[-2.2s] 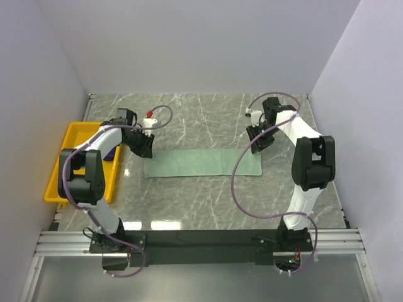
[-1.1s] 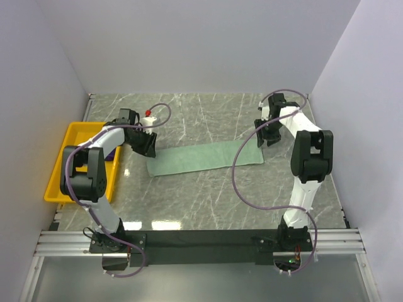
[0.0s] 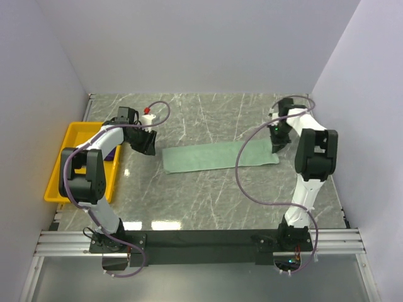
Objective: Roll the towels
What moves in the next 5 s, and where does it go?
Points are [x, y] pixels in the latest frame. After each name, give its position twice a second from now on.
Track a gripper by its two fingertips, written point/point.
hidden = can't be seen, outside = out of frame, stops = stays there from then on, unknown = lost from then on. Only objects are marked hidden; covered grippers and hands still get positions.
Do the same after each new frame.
green panda towel: [220, 155] [222, 155] [216, 156] [209, 156] [205, 156] [204, 156] [204, 156] [203, 157] [201, 159] [198, 162] [198, 161]
robot's left gripper: [148, 151]/[155, 154] [149, 151]/[155, 154] [148, 149]/[155, 153] [143, 144]/[158, 150] [141, 143]/[156, 148] [141, 143]/[156, 148] [149, 147]/[158, 151] [170, 163]/[175, 165] [161, 128]/[169, 131] [161, 147]/[169, 148] [173, 145]/[176, 145]
robot's right gripper: [273, 152]/[273, 152] [269, 146]/[269, 146] [246, 149]/[246, 149] [227, 148]/[227, 148] [214, 152]/[214, 152] [209, 154]/[209, 154] [208, 149]/[213, 148] [232, 147]/[234, 146] [213, 179]/[216, 178] [222, 160]/[228, 158] [219, 176]/[220, 176]

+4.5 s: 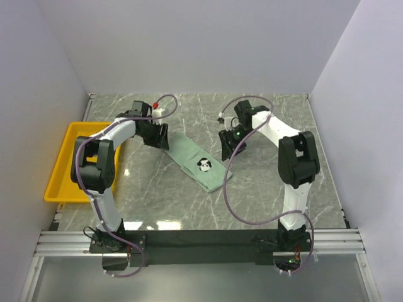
robot's left gripper: [161, 147]/[169, 148] [173, 145]/[176, 145] [166, 128]/[178, 132] [161, 139]/[170, 154] [189, 184]/[188, 196] [195, 188]/[195, 189] [193, 196]/[193, 196] [194, 164]/[194, 164] [192, 165]/[192, 165] [191, 167]/[191, 167] [190, 169]/[190, 169]
robot's right gripper: [222, 160]/[228, 158] [219, 176]/[220, 176] [215, 175]/[223, 175] [204, 169]/[208, 168] [201, 182]/[203, 183] [202, 179]/[204, 179] [198, 159]/[200, 159] [198, 169]/[199, 169] [198, 160]/[202, 159] [209, 157]/[213, 158] [204, 166]/[205, 167]

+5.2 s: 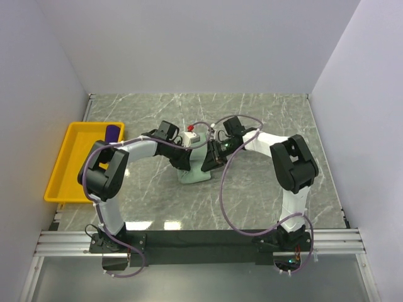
green panda towel: [194, 159] [192, 161] [190, 162] [190, 162] [188, 158] [187, 159] [185, 165] [185, 167] [184, 170] [186, 175] [187, 176]
robot's left gripper: [189, 168]/[190, 170] [178, 164]/[184, 174] [189, 176]/[191, 191] [192, 180]/[192, 186] [188, 176]/[188, 178] [188, 175]/[188, 176] [186, 183]/[186, 184] [186, 185]/[186, 185] [180, 183]/[181, 184] [154, 163]/[156, 166] [167, 182]/[169, 195]
robot's right gripper: [202, 169]/[203, 170] [202, 174]/[204, 174] [200, 174]/[203, 175] [199, 174]/[202, 175] [219, 153]/[225, 156] [235, 154]/[240, 152] [202, 182]/[205, 173] [188, 189]/[189, 180] [186, 189]/[186, 189] [188, 195]/[188, 195] [188, 194]/[188, 194]

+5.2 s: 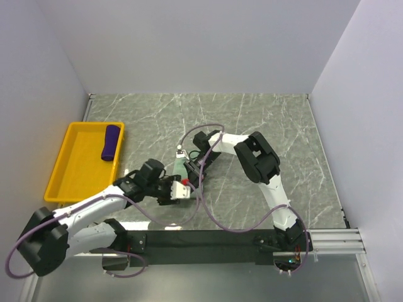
robot's left gripper: [179, 187]/[179, 200] [185, 190]/[185, 192] [185, 192]/[185, 192] [187, 186]/[187, 186] [187, 185]/[188, 185] [185, 185]/[186, 185] [184, 185]/[184, 185] [172, 173]/[173, 174] [148, 158]/[153, 166] [175, 177]/[175, 194] [187, 179]/[186, 185]
robot's right gripper: [189, 193]/[189, 193] [190, 192]/[190, 192] [210, 163]/[213, 162] [229, 177]/[234, 171] [196, 192]/[197, 180] [188, 189]/[188, 182] [187, 184]/[187, 184] [188, 183]/[188, 183] [187, 182]/[187, 182] [186, 182]/[186, 182] [189, 181]/[189, 181]

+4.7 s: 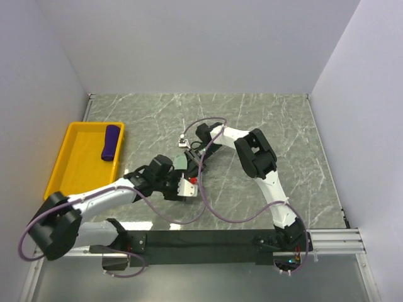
robot's left gripper: [184, 178]/[183, 193] [188, 181]/[187, 184] [186, 182]/[185, 184] [187, 178]/[187, 179] [187, 179]/[188, 180] [186, 179]/[187, 179] [156, 153]/[159, 154] [162, 166]/[165, 181] [180, 172]/[178, 186] [183, 174]/[183, 176] [184, 173]/[184, 174]
robot's right gripper: [186, 182]/[186, 182] [191, 179]/[191, 179] [214, 148]/[218, 145] [239, 161]/[247, 153] [197, 182]/[199, 169] [194, 179]/[194, 179] [190, 179]/[190, 178] [188, 176]/[189, 176] [188, 177]/[188, 177] [192, 169]/[195, 169] [235, 132]/[241, 130]

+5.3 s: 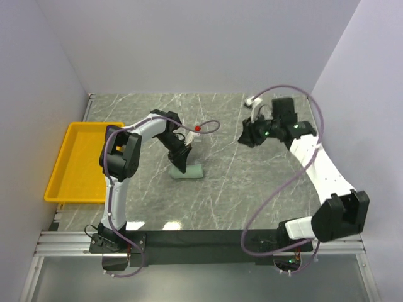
green panda towel: [187, 171] [187, 173] [186, 174] [179, 172] [179, 171] [179, 170] [180, 169] [181, 168] [180, 170] [154, 158] [104, 126]
robot's left gripper: [185, 172]/[186, 173] [186, 174]/[186, 175] [184, 174]/[185, 175] [157, 157]/[161, 158] [153, 166]/[158, 182] [176, 167]/[177, 185] [180, 162]/[181, 176] [180, 169]/[180, 177] [180, 171]/[182, 177] [159, 159]/[164, 162] [90, 128]/[97, 128]
robot's right gripper: [237, 141]/[242, 137] [198, 180]/[199, 169] [193, 174]/[193, 174] [187, 173]/[187, 173] [187, 172]/[187, 172] [187, 172]/[187, 172] [187, 170]/[187, 170] [194, 162]/[196, 158] [217, 140]/[226, 135] [220, 141]/[230, 137] [220, 141]/[230, 137]

